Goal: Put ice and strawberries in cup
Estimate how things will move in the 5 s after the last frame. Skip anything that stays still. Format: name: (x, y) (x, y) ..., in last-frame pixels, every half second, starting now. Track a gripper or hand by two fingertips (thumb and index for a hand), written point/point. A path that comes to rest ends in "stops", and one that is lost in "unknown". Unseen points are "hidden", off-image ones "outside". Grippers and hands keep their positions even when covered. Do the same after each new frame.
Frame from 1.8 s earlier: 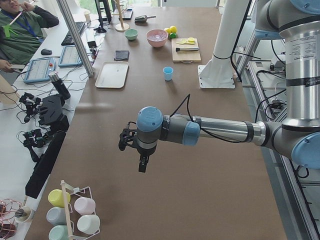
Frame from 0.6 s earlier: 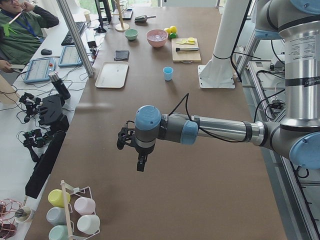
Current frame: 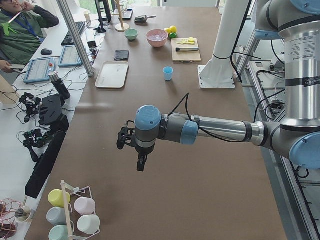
robot's left gripper: (141, 168)/(145, 151) (141, 168)/(145, 150) (141, 168)/(145, 150) (142, 172)/(146, 154) (140, 173)/(143, 155) (138, 176)/(142, 158) (138, 177)/(143, 159) (136, 173)/(140, 155) (133, 163)/(136, 145) (132, 158)/(135, 141) (132, 159)/(135, 141)
robot's right gripper: (164, 0)/outside (164, 0)/outside (164, 1)/outside (164, 0)/outside (163, 0)/outside outside outside (162, 0)/outside (159, 6)/(158, 2) (154, 11)/(153, 8) (151, 22)/(153, 18)

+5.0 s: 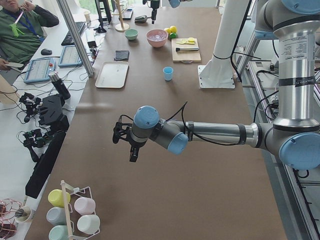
clear ice cube: (157, 37) (157, 37) (157, 37) (157, 37) (157, 37) (157, 37) (156, 35) (155, 33) (155, 38) (158, 48) (164, 62)
hand on the left: (9, 62)/(11, 68) outside outside (5, 25)/(6, 28) (9, 17)/(10, 18) (15, 9)/(14, 7) (18, 11)/(17, 9) (17, 29)/(18, 30) (17, 48)/(20, 51) (17, 62)/(20, 66) (17, 61)/(19, 66)
hand on the right: (24, 8)/(20, 7) (25, 8)/(21, 6) (26, 8)/(23, 5) (27, 7)/(24, 4) (28, 7)/(24, 4) (28, 7)/(25, 4) (28, 8)/(25, 5) (29, 10)/(25, 8) (32, 20)/(29, 20) (36, 28)/(33, 31) (38, 30)/(35, 33)
robot's right gripper: (151, 23)/(153, 19) (153, 30)/(155, 25) (154, 33)/(156, 29) (155, 35)/(156, 31) (155, 36)/(156, 32) (155, 36)/(156, 34) (155, 36)/(156, 35) (153, 31)/(154, 29) (152, 34)/(152, 33) (156, 47)/(157, 45) (163, 61)/(163, 60)

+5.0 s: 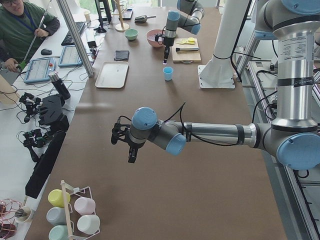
hand on the left: (17, 61)/(18, 66) (12, 61)/(14, 66) (14, 62)/(15, 66) (14, 61)/(15, 66) (17, 59)/(18, 64) (27, 56)/(29, 58) (30, 54)/(32, 56) stops
robot's left gripper: (131, 159)/(134, 142) (130, 159)/(133, 142) (130, 159)/(133, 142) (128, 156)/(131, 140) (128, 154)/(131, 138) (128, 154)/(131, 137) (128, 154)/(131, 137) (127, 153)/(131, 137) (126, 152)/(129, 136) stops
robot's right gripper: (163, 62)/(163, 61) (165, 68)/(166, 67) (166, 69)/(166, 65) (161, 60)/(162, 55) (152, 47)/(152, 42) (151, 33)/(151, 29) (153, 30)/(153, 25) (155, 34)/(155, 28) (157, 38)/(156, 32) (158, 39)/(157, 33) (158, 39)/(157, 35)

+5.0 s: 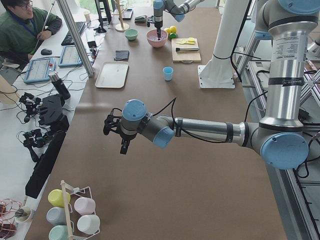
clear ice cube: (159, 38) (158, 36) (158, 34) (163, 44) (168, 54) hidden hidden hidden hidden hidden hidden
robot's left gripper: (124, 151)/(128, 135) (123, 150)/(127, 134) (123, 150)/(127, 134) (123, 151)/(127, 135) (122, 154)/(127, 138) (122, 157)/(126, 141) (123, 159)/(127, 143) (122, 159)/(126, 143) (121, 159)/(125, 142) stops
robot's right gripper: (157, 39)/(157, 35) (157, 37)/(156, 36) (155, 32)/(155, 31) (156, 38)/(156, 36) (163, 53)/(163, 52) (167, 62)/(168, 61) (165, 68)/(165, 67) (165, 70)/(165, 68) (165, 66)/(165, 61) (155, 48)/(156, 42) (149, 32)/(149, 26)

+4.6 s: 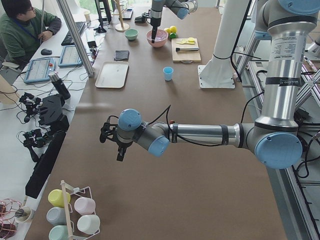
hand on the left: outside outside (34, 49)/(37, 52) (35, 45)/(37, 47) (35, 39)/(38, 41) (36, 34)/(38, 36) (36, 32)/(40, 34) (36, 30)/(40, 33) (35, 29)/(39, 31) (34, 29)/(38, 32) (34, 32)/(38, 35)
hand on the right: (42, 33)/(38, 37) (41, 33)/(38, 36) (40, 33)/(37, 36) (40, 32)/(36, 33) (39, 29)/(35, 30) (39, 28)/(35, 28) (40, 28)/(36, 29) (40, 28)/(36, 29) (39, 28)/(36, 29) (39, 28)/(36, 30) (40, 31)/(36, 33)
robot's right gripper: (152, 43)/(153, 37) (149, 31)/(149, 25) (152, 27)/(150, 21) (153, 25)/(151, 19) (153, 26)/(151, 20) (154, 28)/(152, 22) (153, 34)/(152, 28) (152, 36)/(151, 30) (152, 36)/(151, 32) stops

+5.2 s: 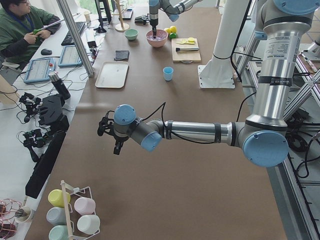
clear ice cube: (154, 38) (154, 38) (154, 37) (154, 36) (157, 45) (162, 56) (167, 65) (168, 69) hidden hidden hidden
hand on the left: (34, 33)/(38, 36) (35, 33)/(39, 36) (36, 33)/(40, 36) (37, 33)/(41, 36) (37, 37)/(40, 39) (37, 38)/(40, 40) (38, 38)/(41, 40) (38, 41)/(41, 43) stops
robot's left gripper: (118, 151)/(123, 136) (117, 150)/(122, 135) (117, 150)/(122, 135) (117, 150)/(122, 135) (117, 151)/(123, 136) (117, 152)/(122, 137) (116, 153)/(121, 137) (115, 154)/(120, 138) (115, 155)/(120, 139) (115, 154)/(120, 139) (116, 141)/(119, 126)
robot's right gripper: (153, 37)/(152, 35) (153, 37)/(152, 35) (153, 35)/(152, 33) (152, 34)/(152, 33) (154, 43)/(154, 42) (162, 57)/(162, 55) (165, 65)/(164, 64) (167, 68)/(167, 67) (166, 68)/(166, 67) (165, 67)/(165, 63) (158, 58)/(159, 54)

